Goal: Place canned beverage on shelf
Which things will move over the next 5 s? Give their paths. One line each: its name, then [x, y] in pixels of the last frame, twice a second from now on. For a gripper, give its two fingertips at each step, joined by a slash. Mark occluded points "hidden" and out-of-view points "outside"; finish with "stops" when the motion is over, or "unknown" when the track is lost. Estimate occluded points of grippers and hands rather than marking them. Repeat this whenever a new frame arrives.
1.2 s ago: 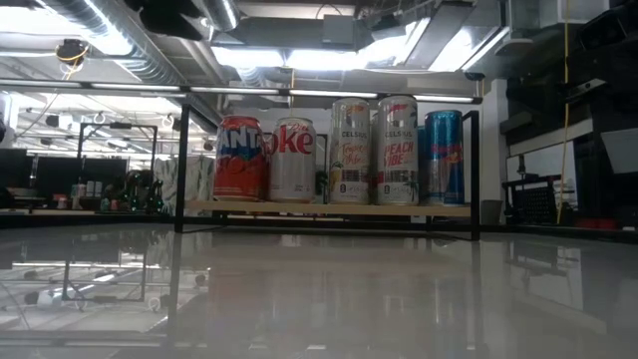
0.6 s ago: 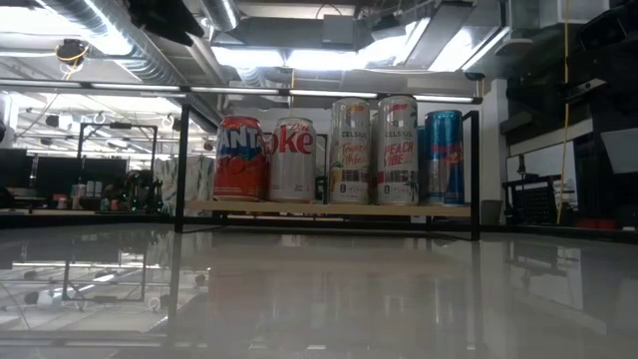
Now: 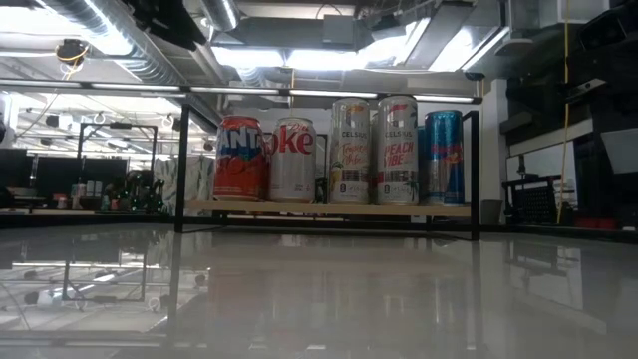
left gripper: [194, 50]/[205, 42] [179, 35]/[183, 29] [164, 32]/[167, 27] [153, 33]/[155, 29] [153, 39]/[154, 35] [164, 42]/[165, 38] [166, 66]/[167, 61] [168, 94]/[169, 90] stops

